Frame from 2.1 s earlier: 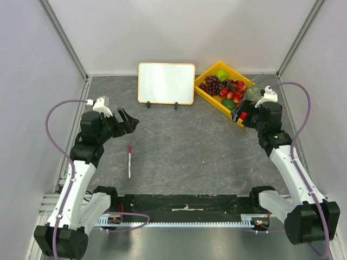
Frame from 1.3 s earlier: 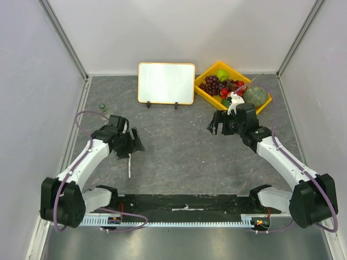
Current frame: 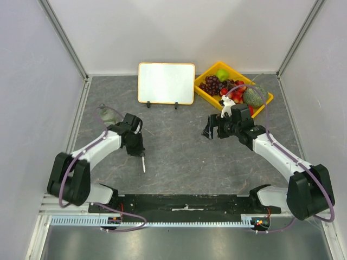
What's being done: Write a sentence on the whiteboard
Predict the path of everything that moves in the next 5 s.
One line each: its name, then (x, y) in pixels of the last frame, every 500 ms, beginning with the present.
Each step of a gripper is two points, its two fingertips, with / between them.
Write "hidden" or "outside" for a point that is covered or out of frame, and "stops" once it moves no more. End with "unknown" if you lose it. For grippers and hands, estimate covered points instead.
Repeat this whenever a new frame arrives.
white marker with magenta cap: (143, 155) (173, 141) (183, 147) (186, 141) (187, 137) (187, 133) (187, 130) (186, 131) (187, 132) stops
robot's left gripper: (143, 155)/(143, 155) (174, 142)/(174, 142) (184, 146)/(184, 146) (179, 143)/(185, 147) (186, 151)/(190, 154) (189, 155)/(189, 155) (186, 152)/(186, 152) (183, 156)/(183, 156) stops
robot's right gripper: (202, 133)/(216, 131) (187, 128)/(196, 123) (180, 131)/(181, 131) (185, 125)/(185, 125) (189, 121)/(189, 121) (189, 121)/(193, 120) (188, 123)/(198, 119) (185, 135)/(188, 131) (184, 138)/(185, 136) (182, 138)/(183, 136) (182, 139)/(182, 139)

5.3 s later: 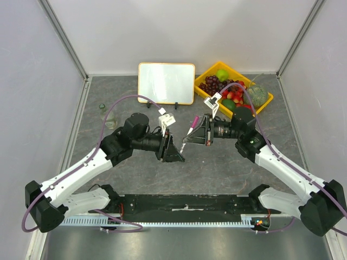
white marker with magenta cap: (189, 135) (196, 131) (208, 125) (212, 126) (212, 126) (213, 126) (214, 127) (216, 130) (219, 134) (220, 137) (222, 141)
yellow-framed whiteboard: (166, 83) (166, 83) (166, 83) (166, 83) (166, 83) (166, 83) (165, 86) (164, 105) (175, 126) (186, 142) (188, 146)
robot's left gripper: (182, 156)/(185, 159) (172, 140)/(184, 147) (160, 130)/(177, 131) (149, 111)/(164, 110) (147, 106)/(156, 105) (146, 107)/(150, 107) (148, 108)/(149, 108) (147, 133)/(148, 133) (159, 155)/(161, 155) (168, 171)/(169, 171) (171, 179)/(183, 180)
robot's right gripper: (183, 140)/(183, 140) (191, 133)/(191, 133) (206, 126)/(206, 126) (208, 128)/(208, 128) (209, 128)/(209, 128) (210, 127)/(210, 127) (211, 129)/(211, 129) (213, 131)/(213, 131) (215, 137)/(215, 137) (216, 139)/(216, 139) (217, 140)/(217, 140)

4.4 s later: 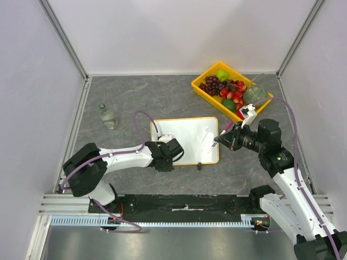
white marker with magenta cap: (220, 137) (221, 140) (224, 146) (227, 152) (227, 149) (223, 142) (221, 139) (220, 139) (214, 141) (205, 143) (199, 143)
robot's left gripper: (167, 170)/(168, 170) (171, 178)/(183, 179) (173, 179)/(187, 181) (169, 170)/(185, 174) (163, 151)/(178, 151) (150, 141)/(163, 141) (145, 145)/(157, 143) (151, 149)/(161, 146) (157, 145)/(165, 144) (162, 148)/(165, 148) (162, 153)/(164, 153)
robot's right gripper: (216, 138)/(216, 138) (217, 140)/(217, 140) (219, 143)/(219, 143) (222, 153)/(222, 153) (222, 151)/(222, 151) (218, 142)/(218, 142) (217, 139)/(217, 139) (216, 139)/(216, 139) (213, 140)/(213, 140) (199, 145)/(199, 145) (196, 144)/(196, 144)

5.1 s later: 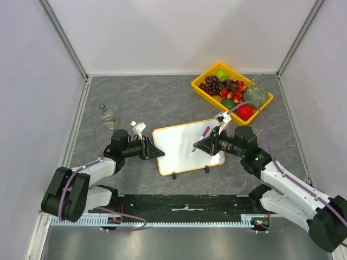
white marker with magenta cap: (199, 142) (195, 140) (188, 138) (187, 137) (192, 133) (198, 135) (197, 137) (197, 137) (196, 137) (192, 136) (189, 127)
robot's left gripper: (162, 153)/(164, 153) (161, 149)/(165, 150) (160, 147)/(165, 149) (158, 145)/(163, 147) (157, 144)/(163, 147) (157, 145)/(163, 148) (159, 146)/(163, 148) (160, 147)/(162, 148) stops
robot's right gripper: (195, 144)/(195, 144) (192, 141)/(192, 141) (184, 139)/(184, 139) (183, 138)/(183, 138) (188, 134)/(188, 134) (194, 136)/(194, 136) (193, 138)/(193, 138) (193, 138)/(193, 138) (192, 137)/(192, 137) (189, 136)/(189, 136) (185, 128)/(185, 128)

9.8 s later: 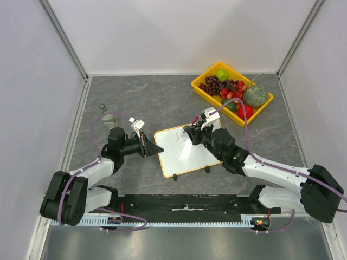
white marker with magenta cap: (189, 127) (190, 129) (190, 127) (190, 125) (193, 123) (194, 125) (196, 128) (196, 126) (196, 125) (197, 127) (197, 131)
robot's right gripper: (186, 126)/(186, 126) (187, 130)/(187, 130) (188, 127)/(188, 127) (187, 125)/(187, 125) (190, 122)/(190, 122) (191, 125)/(191, 125) (193, 129)/(193, 129) (194, 125)/(194, 125) (194, 124)/(194, 124) (194, 127)/(194, 127) (194, 132)/(194, 132)

